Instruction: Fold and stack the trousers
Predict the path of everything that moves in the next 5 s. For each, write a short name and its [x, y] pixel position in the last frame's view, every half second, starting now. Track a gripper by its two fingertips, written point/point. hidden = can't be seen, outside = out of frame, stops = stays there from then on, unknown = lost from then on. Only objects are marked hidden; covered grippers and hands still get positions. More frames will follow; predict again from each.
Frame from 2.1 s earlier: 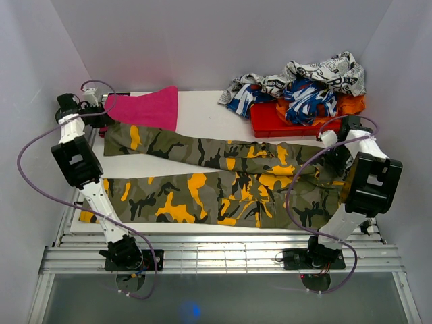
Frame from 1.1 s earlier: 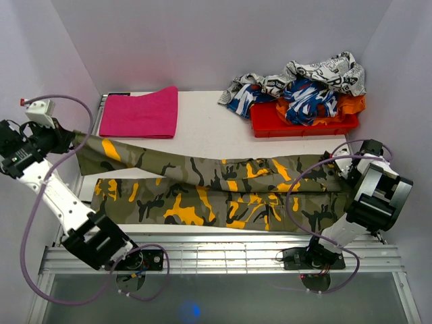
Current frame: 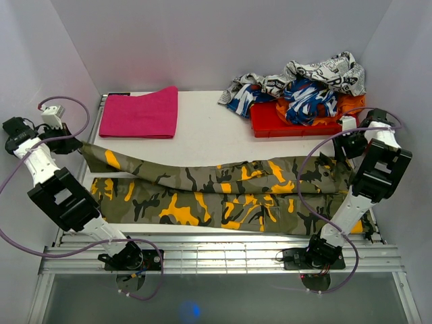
orange and green camouflage trousers: [227, 194] [227, 194] [230, 184] [232, 179] [232, 180] [232, 177] [234, 172] [234, 173] stops
robot's left gripper: [81, 143]/[81, 143] [82, 144]/[82, 144] [72, 133]/[72, 133] [98, 108]/[98, 108] [77, 129]/[77, 129] [99, 125]/[99, 125] [92, 119]/[104, 117] [107, 140]/[116, 140] [113, 152]/[119, 152] [99, 174]/[102, 174] [117, 136]/[123, 136]
robot's right gripper: [335, 161]/[347, 158] [332, 163]/[332, 163] [360, 151]/[360, 151] [365, 149]/[365, 149] [369, 150]/[369, 150] [358, 146]/[358, 146] [355, 139]/[370, 140] [341, 160]/[350, 157] [333, 182]/[339, 180] [334, 191]/[336, 191] [340, 163]/[343, 162]

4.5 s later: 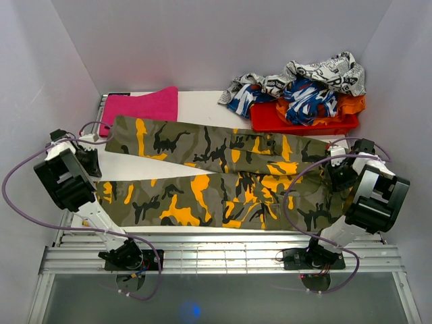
orange and green camouflage trousers: [232, 176] [232, 176] [232, 177] [225, 190] [223, 195] stops
robot's left gripper: [99, 174]/[102, 174] [116, 136]/[122, 136] [116, 153]/[120, 153] [97, 179]/[101, 178] [79, 129]/[95, 132] [67, 95]/[85, 101] [78, 118]/[94, 122] [84, 127]/[98, 130] [83, 127]/[97, 130] [95, 121]/[104, 128] [105, 136]/[110, 143]
robot's right gripper: [334, 191]/[337, 190] [340, 162]/[343, 161] [333, 175]/[336, 175] [332, 191]/[334, 189] [342, 147]/[357, 136] [339, 161]/[350, 149] [341, 174]/[347, 163] [334, 170]/[337, 157] [333, 167]/[335, 159] [335, 168]/[335, 168] [337, 170]/[337, 170]

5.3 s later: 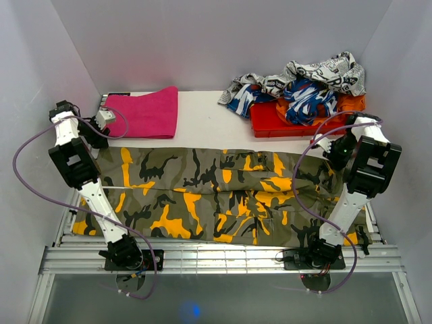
orange and green camouflage trousers: [223, 195] [223, 195] [226, 187] [235, 176] [234, 176] [225, 189] [221, 195] [222, 197] [226, 198] [227, 194] [229, 183]
robot's left gripper: [105, 138]/[109, 146] [107, 146]/[109, 150] [105, 139]/[105, 139] [92, 103]/[92, 103] [76, 106]/[76, 106] [75, 167]/[75, 167] [70, 173]/[70, 173] [79, 231]/[79, 231] [90, 235]/[90, 235] [89, 220]/[89, 220] [95, 183]/[95, 183]
robot's right gripper: [337, 170]/[337, 170] [339, 168]/[339, 168] [343, 149]/[343, 149] [347, 138]/[347, 138] [349, 142]/[349, 142] [351, 164]/[351, 164] [354, 168]/[354, 168] [350, 199]/[350, 199] [351, 203]/[351, 203] [349, 205]/[349, 205] [347, 208]/[347, 208]

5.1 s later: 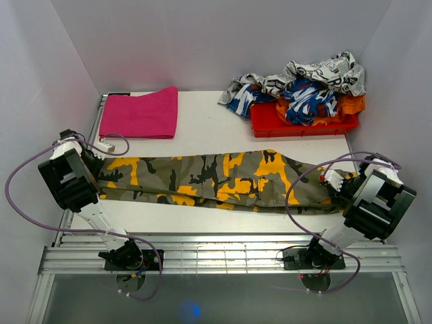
robot's left gripper: [95, 183]/[95, 183] [69, 178]/[77, 183] [81, 144]/[95, 155] [152, 180]/[160, 188] [144, 194]/[152, 204] [148, 178]/[156, 190] [147, 182]/[155, 193] [147, 183]/[155, 194] [146, 209]/[147, 210] [131, 176]/[141, 180] [94, 185]/[105, 180]
robot's right gripper: [347, 208]/[347, 208] [350, 211]/[355, 193] [356, 179]/[365, 159] [324, 217]/[331, 205] [327, 198]/[335, 183] [292, 150]/[302, 145] [277, 149]/[286, 149] [266, 157]/[267, 157] [271, 155]/[271, 155] [269, 155]/[282, 145] [272, 198]/[277, 188]

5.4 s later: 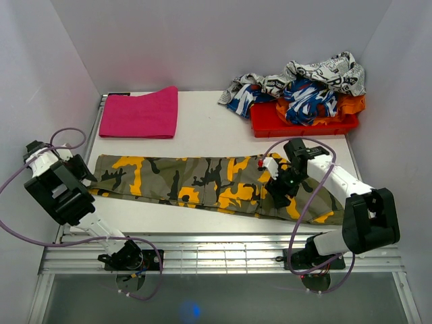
robot's left gripper: [86, 187]/[96, 180] [86, 189]/[95, 182] [88, 191]/[95, 186] [88, 183]/[88, 183] [86, 197]/[97, 197] [80, 174]/[99, 174] [84, 185]/[99, 181] [87, 189]/[98, 185] [90, 190]/[100, 187] [92, 189]/[92, 189] [81, 186]/[93, 185]
robot's right gripper: [276, 207]/[281, 196] [281, 210]/[285, 201] [281, 208]/[285, 201] [285, 209]/[285, 208] [287, 212]/[287, 211] [272, 200]/[275, 191] [275, 214]/[276, 207] [278, 213]/[279, 207] [279, 213]/[281, 207] stops

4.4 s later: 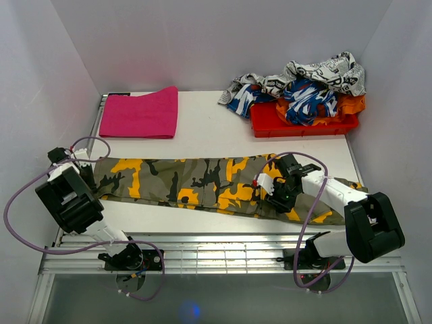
orange and green camouflage trousers: [231, 186] [230, 187] [232, 187] [232, 187] [229, 186] [227, 185] [238, 185] [247, 185] [253, 187] [256, 187] [257, 187]
robot's left gripper: [93, 190]/[95, 189] [86, 184]/[90, 184] [83, 186]/[99, 184] [97, 186]/[99, 186] [90, 177]/[90, 177] [89, 166]/[89, 166] [140, 149]/[140, 149] [203, 165]/[203, 165] [230, 182]/[230, 182] [239, 183]/[239, 183] [244, 185]/[247, 186]
robot's right gripper: [280, 212]/[281, 207] [281, 210]/[282, 208] [282, 219]/[285, 209] [282, 201]/[287, 189] [306, 198]/[314, 192] [324, 198]/[332, 194] [339, 195]/[349, 192] [354, 203]/[366, 200] [362, 213]/[374, 211] [359, 217]/[370, 216] [357, 219]/[369, 217]

